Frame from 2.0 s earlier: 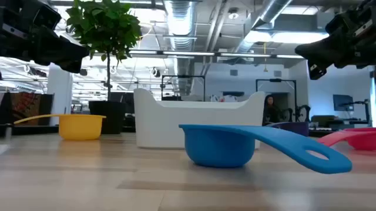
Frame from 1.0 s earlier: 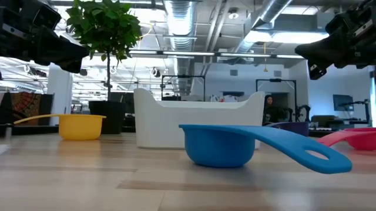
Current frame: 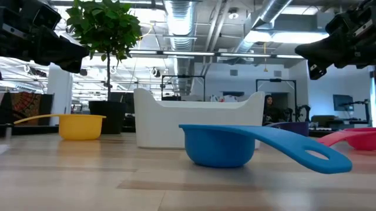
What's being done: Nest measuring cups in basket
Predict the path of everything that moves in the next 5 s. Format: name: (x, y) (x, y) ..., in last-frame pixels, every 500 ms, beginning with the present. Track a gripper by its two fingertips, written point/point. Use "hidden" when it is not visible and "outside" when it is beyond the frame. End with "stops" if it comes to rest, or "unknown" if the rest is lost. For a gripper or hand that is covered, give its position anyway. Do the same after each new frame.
robot's left gripper: (87, 50)/(87, 50) (90, 51)/(90, 51) (103, 65)/(103, 65) (110, 72)/(111, 70) (126, 62)/(128, 60) (139, 67)/(141, 66) (106, 59)/(107, 53) (69, 69)/(67, 61) (59, 91)/(56, 86) (105, 85)/(105, 84) (105, 102)/(106, 100)
robot's right gripper: (298, 52)/(296, 54) (287, 60)/(287, 64) (283, 73)/(284, 78) (279, 80)/(284, 87) (280, 96)/(286, 101) (272, 90)/(277, 94) (265, 92)/(270, 96) (261, 93)/(267, 100) (263, 94)/(268, 100) (273, 110)/(279, 114) (263, 99)/(268, 104)

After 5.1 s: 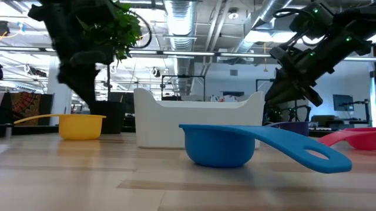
yellow measuring cup: (76, 126) (76, 126) (76, 126) (76, 126) (76, 126) (79, 126) (83, 124) (58, 91) (16, 46) hidden hidden
robot's left gripper: (93, 105)/(95, 104) (99, 108)/(100, 108) (163, 79)/(164, 77) (146, 100)/(147, 99) (96, 110)/(96, 110) (98, 117)/(97, 118) (98, 120)/(98, 120) (68, 83)/(68, 83) outside outside outside
robot's right gripper: (264, 100)/(269, 104) (264, 101)/(269, 105) (275, 97)/(280, 100) (304, 107)/(312, 108) (290, 101)/(301, 104) (290, 106)/(301, 108) (289, 106)/(298, 108) (288, 107)/(295, 108) (278, 103)/(283, 104) (275, 101)/(280, 102) (273, 100)/(278, 101)

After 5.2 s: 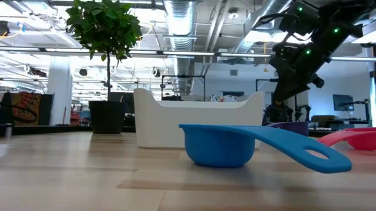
robot's left gripper: outside outside outside outside outside (52, 75)/(52, 75) (74, 97)/(73, 98) (57, 97)/(55, 97) (54, 114)/(54, 114) (52, 112)/(52, 112) (31, 120)/(31, 120)
robot's right gripper: (273, 100)/(278, 101) (271, 98)/(277, 100) (271, 97)/(276, 99) (271, 95)/(276, 98) (261, 87)/(266, 91) (217, 36)/(218, 43) (144, 23)/(148, 29) (99, 24)/(101, 26) outside outside outside

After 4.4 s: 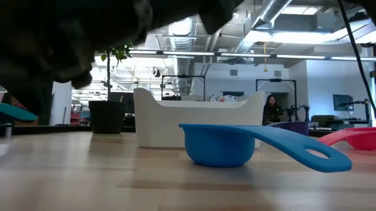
teal measuring cup: (14, 113) (12, 114) (10, 115) (5, 117) stops
robot's left gripper: (49, 112)/(49, 112) (36, 120)/(36, 120) (1, 120)/(1, 120) (7, 111)/(7, 111) (108, 55)/(108, 55) (180, 53)/(181, 51) (232, 70)/(236, 68) (259, 91)/(264, 90) (267, 115)/(273, 113) (266, 124)/(276, 125) (267, 126)/(274, 126)
robot's right gripper: outside outside outside outside/(6, 66) (127, 38)/(135, 45) (240, 53)/(245, 59) (281, 71)/(290, 75) (308, 77)/(319, 81) (316, 78)/(330, 82) stops

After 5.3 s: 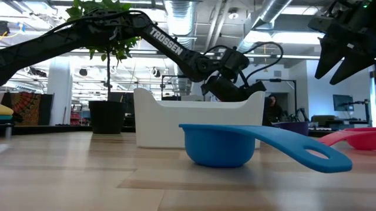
purple measuring cup: (291, 130) (278, 127) (274, 128) (280, 128) (281, 128) (281, 128) (281, 128) (281, 128) (283, 124) (278, 122) (273, 109)
robot's left gripper: (267, 126)/(273, 126) (254, 120)/(259, 120) (246, 125)/(251, 124) (250, 119)/(255, 119) (270, 94)/(275, 93) (270, 102)/(275, 101) (266, 114)/(271, 114) (267, 115)/(271, 115) (268, 126)/(272, 126) (269, 125)/(270, 125) (267, 104)/(267, 104)
robot's right gripper: (315, 77)/(330, 83) (316, 77)/(331, 82) (311, 77)/(325, 81) (311, 76)/(325, 80) (312, 76)/(326, 81) (311, 75)/(325, 81) (309, 75)/(324, 81) (308, 74)/(323, 81) (309, 74)/(324, 81) (310, 74)/(323, 81) (308, 72)/(318, 78)

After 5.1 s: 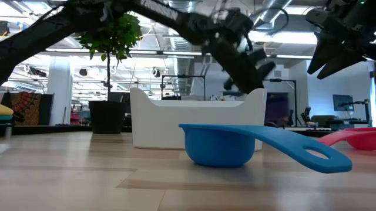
purple measuring cup: (273, 105) (230, 79) (171, 64) (140, 33) (147, 26) (151, 17) (150, 17) (145, 13) (142, 13) (144, 19) (146, 22)
robot's left gripper: (265, 95)/(265, 95) (225, 67)/(225, 67) (166, 51)/(166, 51) (133, 25)/(133, 25) (140, 17)/(140, 17) (146, 5)/(146, 5) outside outside outside (143, 5)/(142, 1) (135, 7)/(135, 6)
robot's right gripper: (306, 71)/(317, 76) (290, 54)/(301, 61) (248, 41)/(254, 53) (192, 16)/(194, 37) (142, 19)/(148, 37) (141, 19)/(146, 31) (140, 27)/(140, 27) (143, 16)/(143, 17) outside (149, 6)/(149, 9) outside/(150, 3)

